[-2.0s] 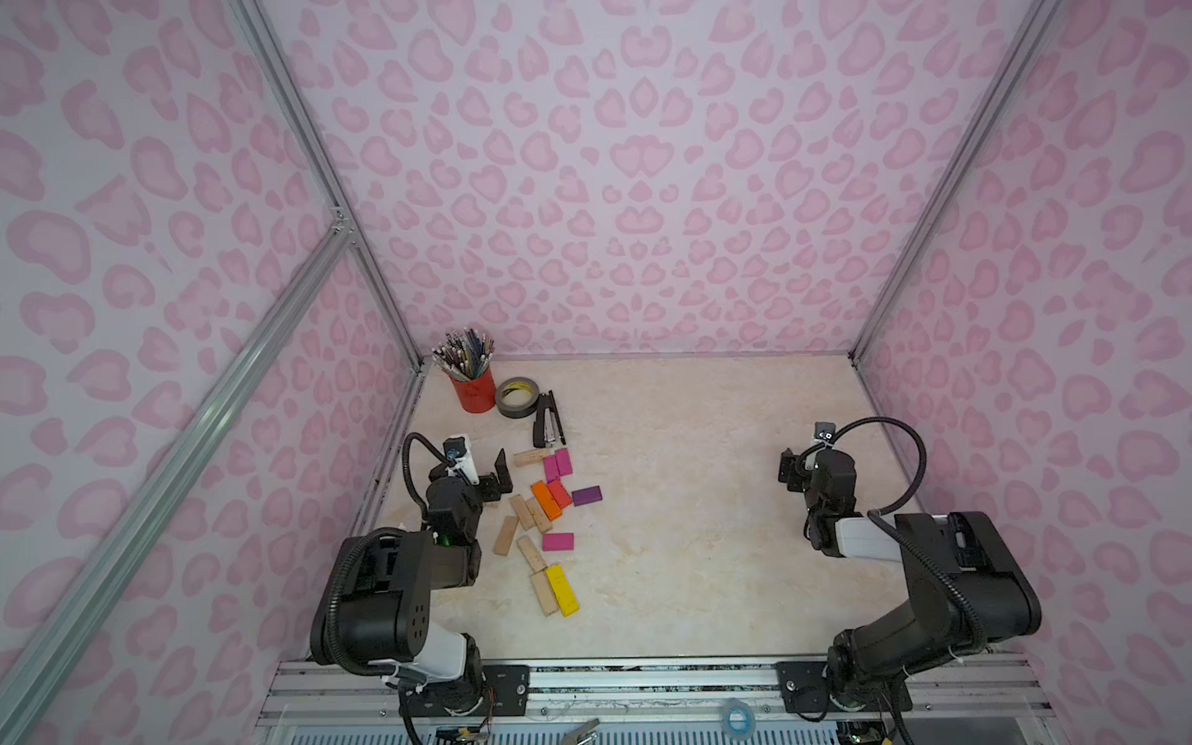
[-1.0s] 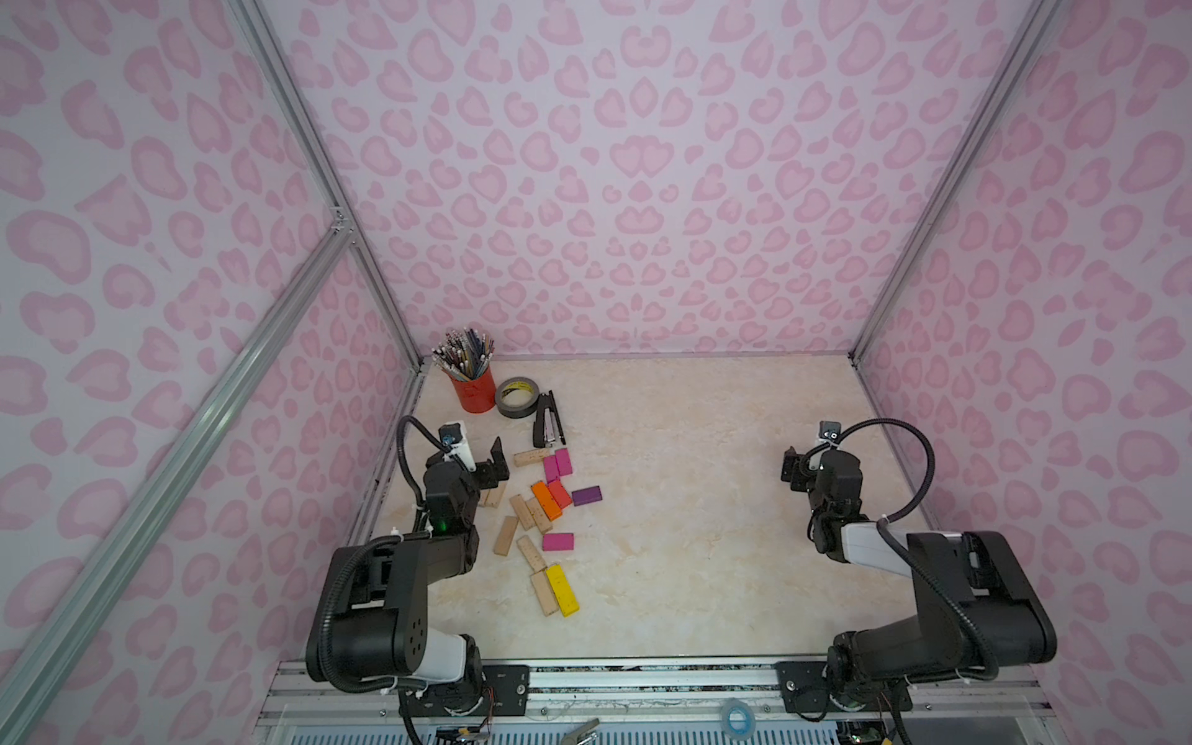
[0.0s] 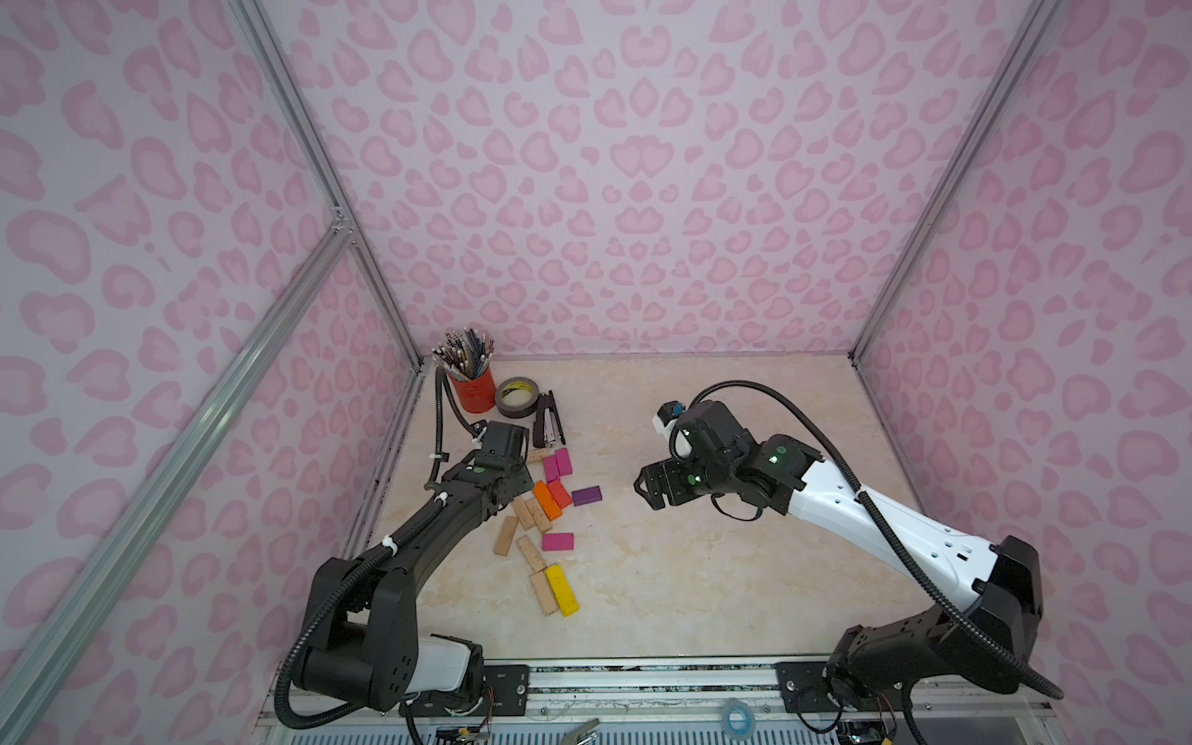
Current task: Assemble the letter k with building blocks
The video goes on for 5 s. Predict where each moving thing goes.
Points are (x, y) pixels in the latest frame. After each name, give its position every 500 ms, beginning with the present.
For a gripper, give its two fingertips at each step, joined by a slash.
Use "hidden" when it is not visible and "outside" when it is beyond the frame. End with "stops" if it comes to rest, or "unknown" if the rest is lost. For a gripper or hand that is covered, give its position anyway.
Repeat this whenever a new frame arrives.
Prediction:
plain wooden block: (505, 536) (506, 537) (508, 538) hidden (673, 461) (708, 471) (708, 471) (708, 471) (708, 471) (708, 471) (737, 460)
robot's left gripper: (494, 484)/(517, 474) (485, 529)/(511, 518) (495, 535)/(515, 527) (520, 492)/(530, 489) (671, 446)/(682, 445) (705, 462)/(716, 463) (703, 457)/(722, 459) (654, 413)/(676, 413) (594, 450)/(632, 461) (601, 469)/(640, 500) (602, 471)/(640, 505)
robot's right gripper: (637, 486)/(677, 472) (636, 493)/(678, 479) (637, 491)/(679, 479) (657, 472)/(703, 466) (747, 469)/(797, 481) (770, 490)/(822, 504) (769, 488)/(821, 503) (753, 481)/(799, 493) (709, 473)/(744, 477) (700, 474)/(722, 475) (713, 471)/(722, 471)

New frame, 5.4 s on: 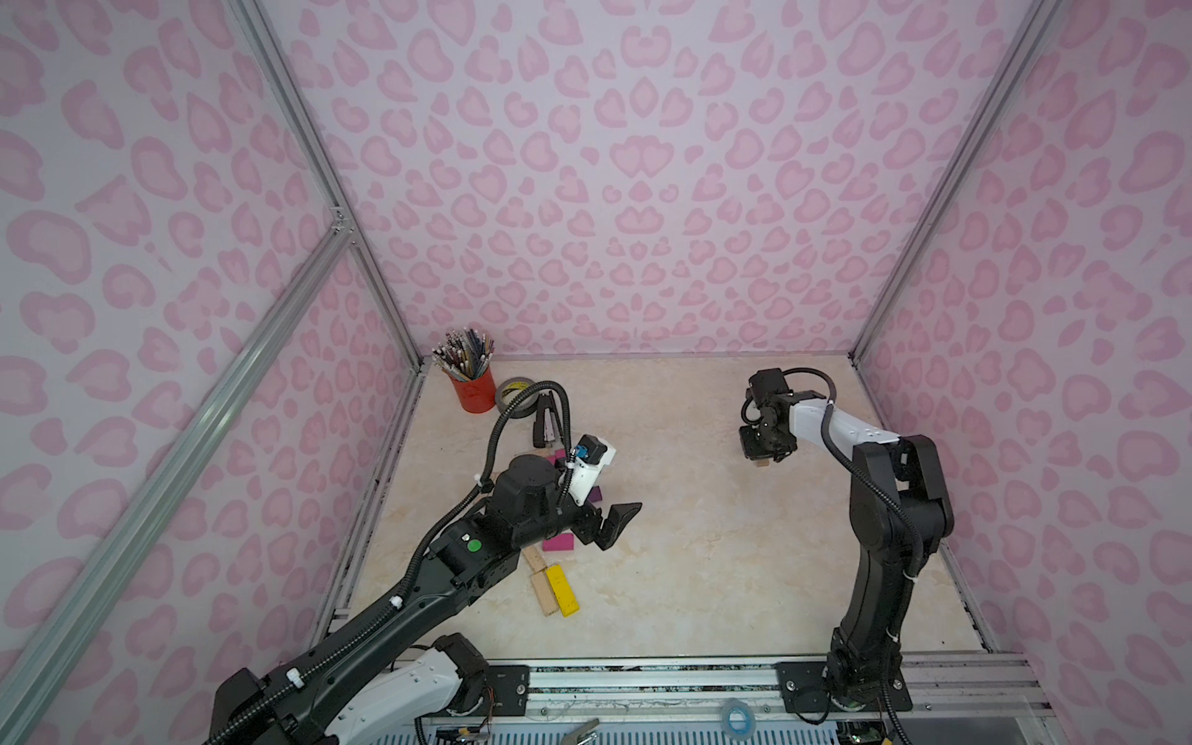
plain wooden block: hidden hidden hidden hidden hidden (521, 511) (520, 512) (518, 513) hidden (683, 460) (708, 471)
robot's left gripper: (601, 469)/(639, 505) (598, 465)/(637, 500) (597, 464)/(636, 497) (550, 448)/(594, 458) (463, 481)/(488, 465) (489, 493)/(510, 483) (503, 506)/(523, 496) (509, 506)/(521, 500) (546, 459)/(558, 455) (680, 439)/(693, 439) (707, 456)/(719, 458)
robot's right gripper: (752, 452)/(760, 451) (770, 437)/(779, 437) (768, 436)/(784, 436) (767, 420)/(799, 422) (696, 443)/(736, 442) (667, 468)/(707, 465) (670, 470)/(711, 467) (671, 468)/(713, 465) (701, 445)/(746, 448) (755, 456)/(803, 467) (763, 475)/(812, 486)

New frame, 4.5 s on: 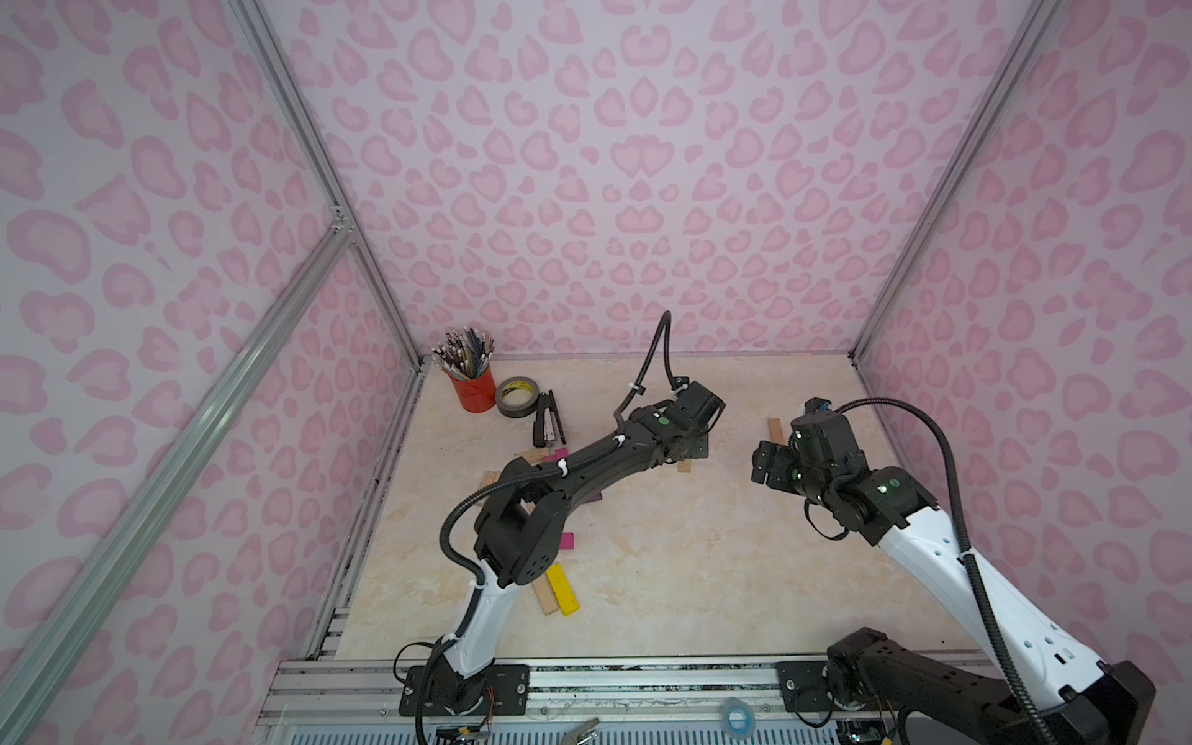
plain wooden block: (683, 460) (708, 471) (708, 471) (708, 471) (708, 471) (708, 471) (708, 471) (736, 469) (793, 479) stops
robot's left gripper: (680, 439)/(693, 439) (707, 456)/(719, 458) (702, 457)/(720, 460) (664, 421)/(690, 422) (599, 451)/(635, 462) (576, 477)/(621, 511) (585, 482)/(626, 524) (607, 489)/(641, 537) stops
robot's right gripper: (755, 456)/(803, 467) (763, 475)/(812, 486) (761, 477)/(810, 488) (746, 470)/(791, 480) (699, 473)/(737, 477) (693, 477)/(718, 479) (702, 475)/(716, 476) (729, 475)/(739, 474) (784, 484)/(795, 484) (787, 483)/(797, 483) (778, 476)/(793, 476)

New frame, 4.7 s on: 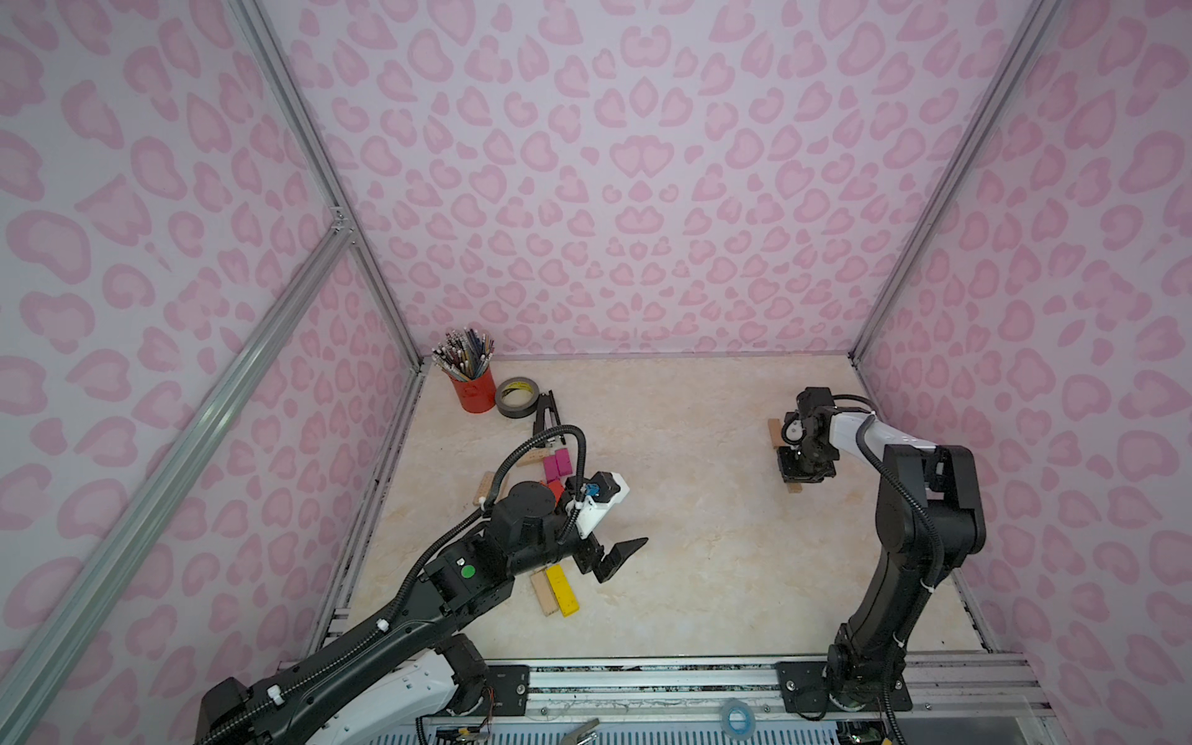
robot's left gripper: (614, 490)/(645, 540) (614, 489)/(645, 538) (613, 489)/(645, 538) (613, 489)/(645, 537) (612, 489)/(645, 536) (611, 488)/(644, 536) (612, 489)/(645, 536) (612, 489)/(645, 537) (569, 455)/(612, 473) (504, 456)/(531, 444) (488, 478)/(513, 467)
robot's right gripper: (784, 480)/(794, 480) (778, 475)/(792, 475) (778, 473)/(790, 473) (777, 468)/(788, 468) (775, 466)/(788, 467) (775, 465)/(788, 466) (776, 464)/(788, 464) (775, 463)/(788, 464) (776, 442)/(803, 447) (703, 449)/(747, 452) (670, 463)/(714, 463)

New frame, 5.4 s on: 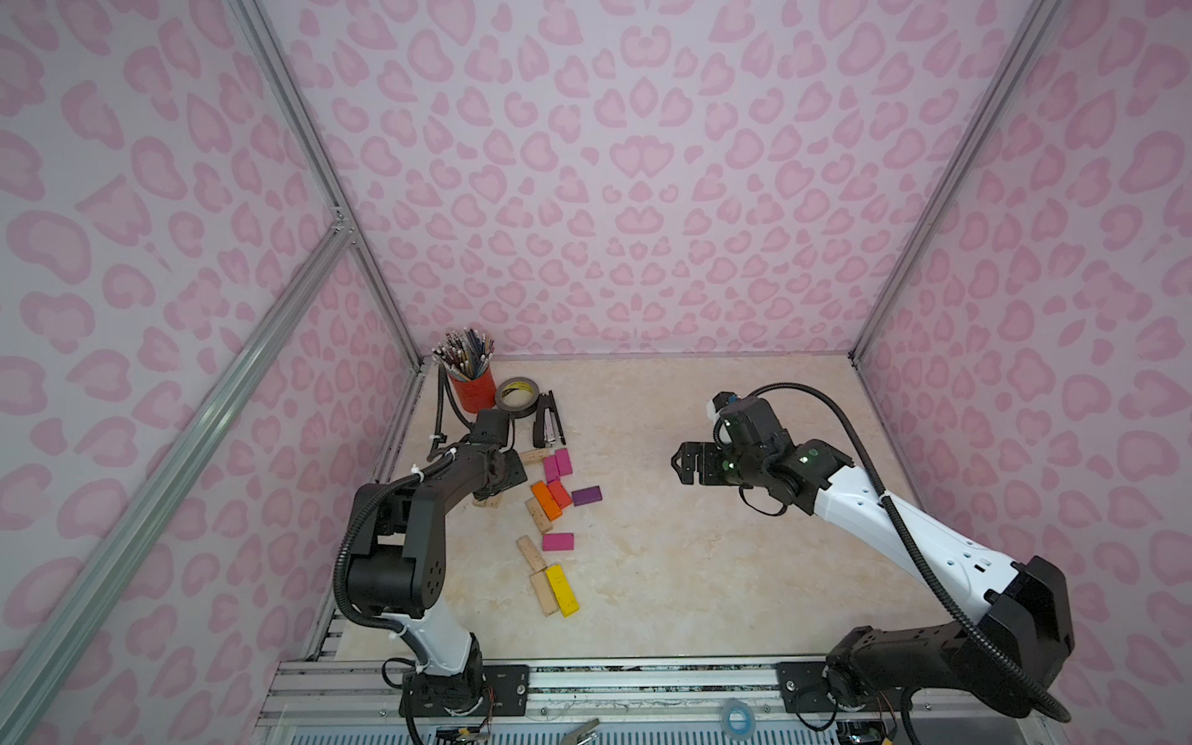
plain wooden block: (495, 490) (505, 493) (507, 494) (507, 496) (511, 489) hidden (706, 460) (712, 472) stops
robot's left gripper: (490, 485)/(516, 474) (498, 484)/(523, 474) (505, 488)/(532, 479) (499, 498)/(525, 489) (501, 501)/(512, 497) (588, 445)/(600, 442) (694, 446)/(705, 446) (708, 466)/(718, 467) (705, 452)/(730, 455) (639, 419)/(670, 417) (564, 450)/(601, 458)
robot's right gripper: (672, 462)/(716, 462) (673, 461)/(717, 462) (673, 460)/(718, 461) (673, 460)/(717, 461) (673, 461)/(716, 463) (704, 454)/(749, 463) (759, 478)/(806, 494) (765, 489)/(812, 505) (765, 486)/(813, 503) (738, 482)/(779, 493) (708, 472)/(739, 476)

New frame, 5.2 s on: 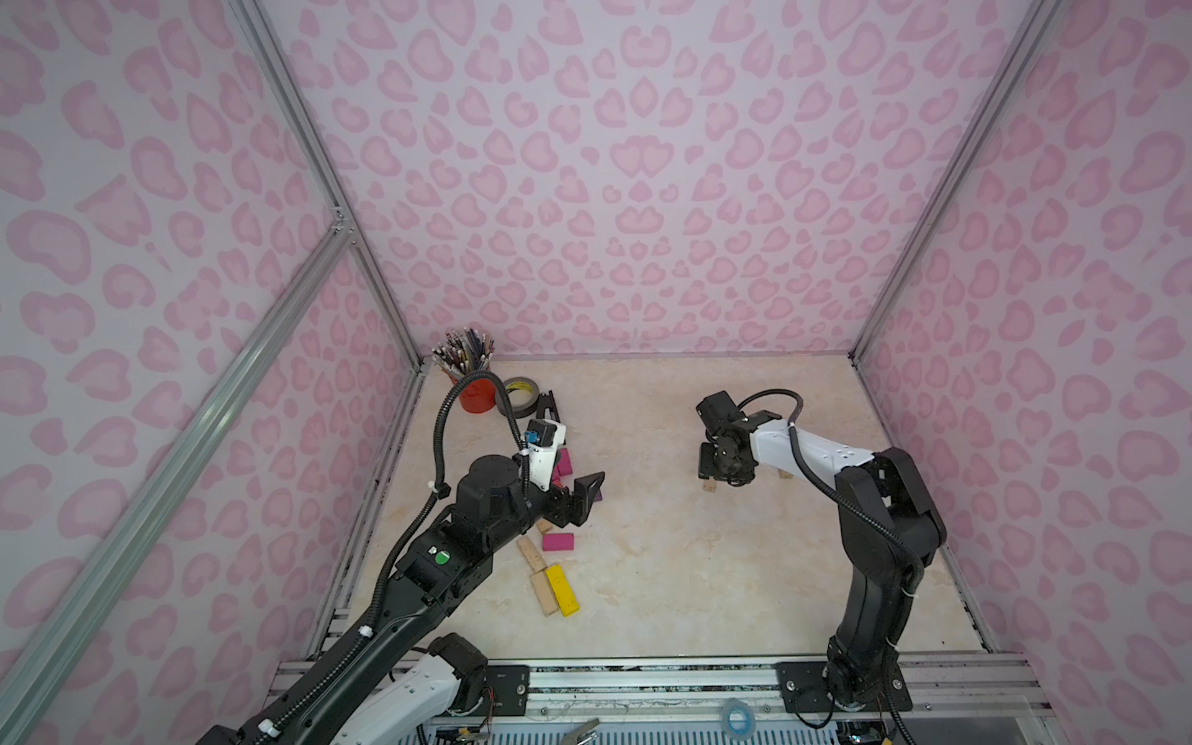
plain wooden block: (712, 475) (719, 474) (732, 473) (807, 488) (812, 497) (799, 497) stops
robot's left gripper: (561, 455)/(603, 475) (573, 462)/(609, 497) (586, 471)/(618, 521) (604, 475)/(630, 529) (603, 475)/(629, 530) (602, 471)/(628, 525) (601, 473)/(627, 526) (599, 473)/(626, 526) (599, 474)/(626, 525) (557, 435)/(595, 457) (487, 447)/(515, 433)
robot's right gripper: (705, 471)/(731, 474) (705, 474)/(721, 475) (725, 472)/(735, 472) (798, 486)/(809, 485) (799, 498)/(809, 496) (788, 501)/(798, 500) (783, 497)/(797, 496) (784, 493)/(794, 492) (779, 487)/(800, 486) (785, 440)/(825, 445) (717, 448)/(759, 452)

